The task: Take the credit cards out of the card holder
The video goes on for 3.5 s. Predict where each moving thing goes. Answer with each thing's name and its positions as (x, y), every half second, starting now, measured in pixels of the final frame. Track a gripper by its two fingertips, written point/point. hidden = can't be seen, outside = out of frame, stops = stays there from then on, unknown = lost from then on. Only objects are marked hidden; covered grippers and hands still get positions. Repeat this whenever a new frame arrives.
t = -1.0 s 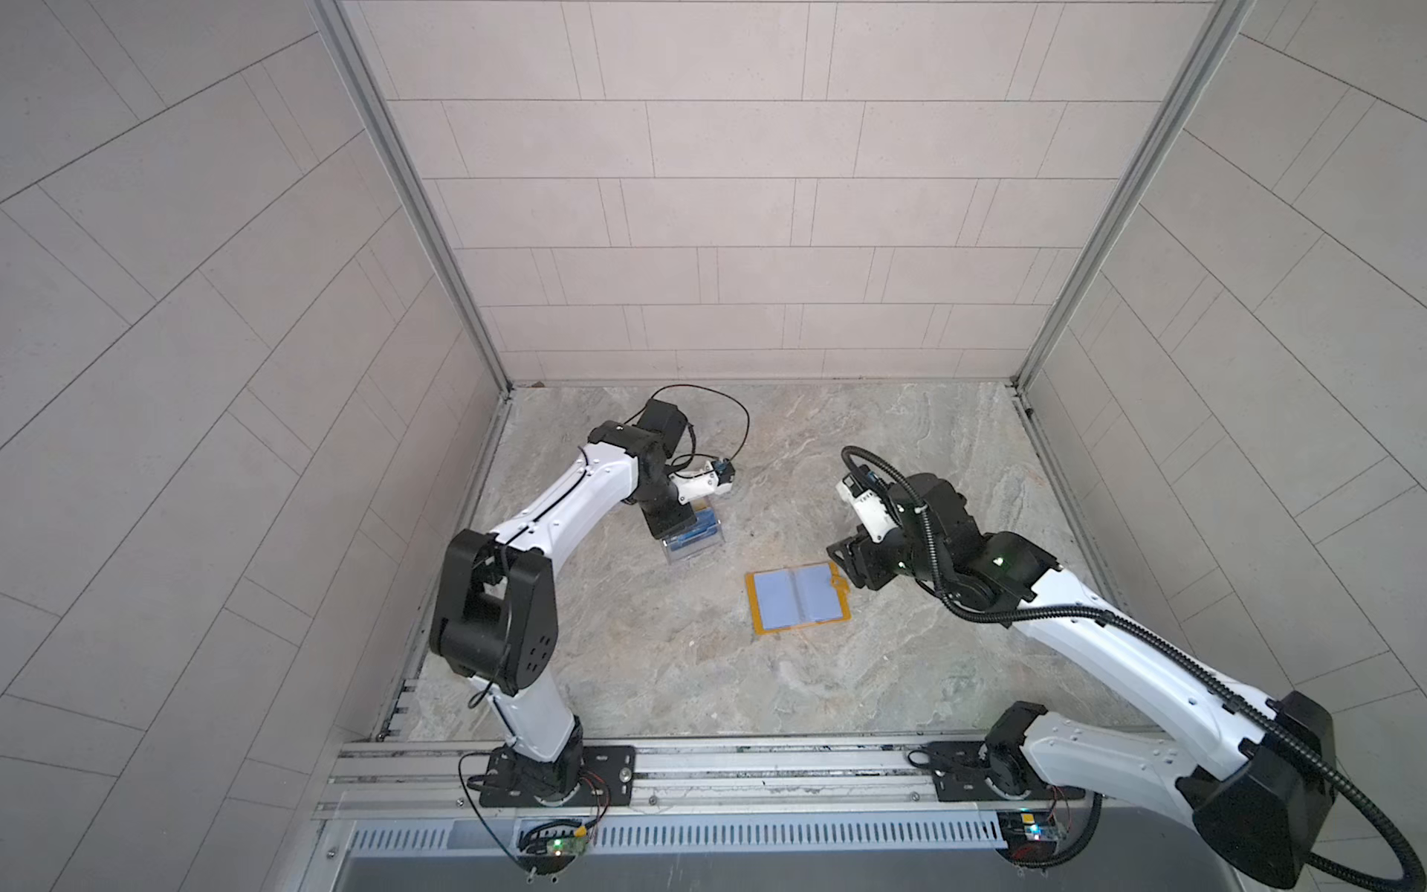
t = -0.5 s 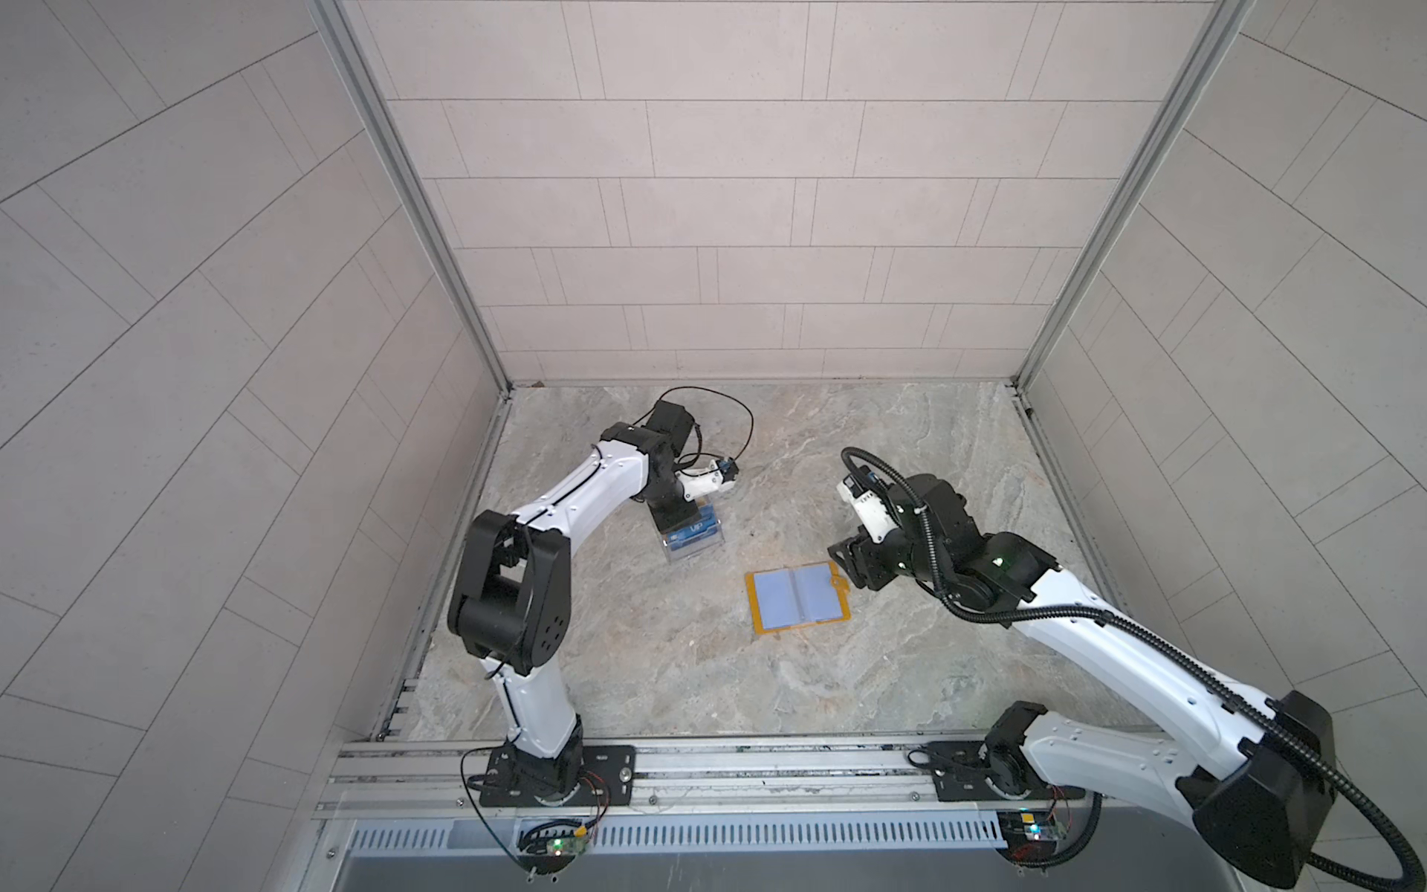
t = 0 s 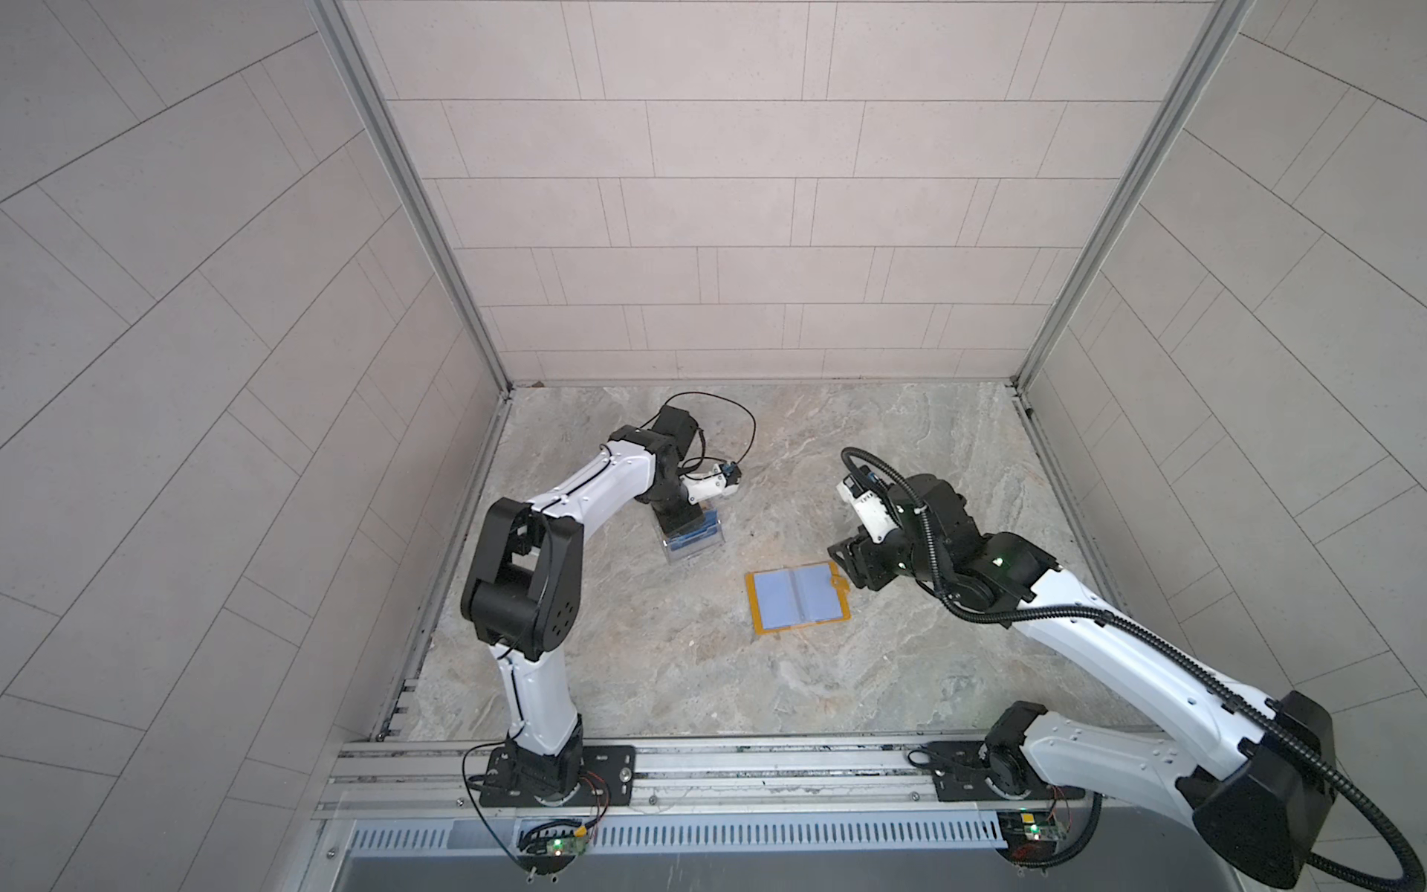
left gripper: (689, 531)/(685, 522) (691, 535)/(687, 526) (690, 530)/(684, 519) (683, 523)/(681, 507) (649, 515)/(669, 490) (606, 529)/(632, 520) (601, 518)/(629, 511) (597, 508)/(626, 501)
right gripper: (843, 575)/(830, 551) (843, 575)/(830, 551) (847, 572)/(833, 547) (850, 568)/(837, 542) (859, 560)/(850, 528) (892, 533)/(888, 500) (903, 534)/(902, 503) (914, 535)/(915, 505)

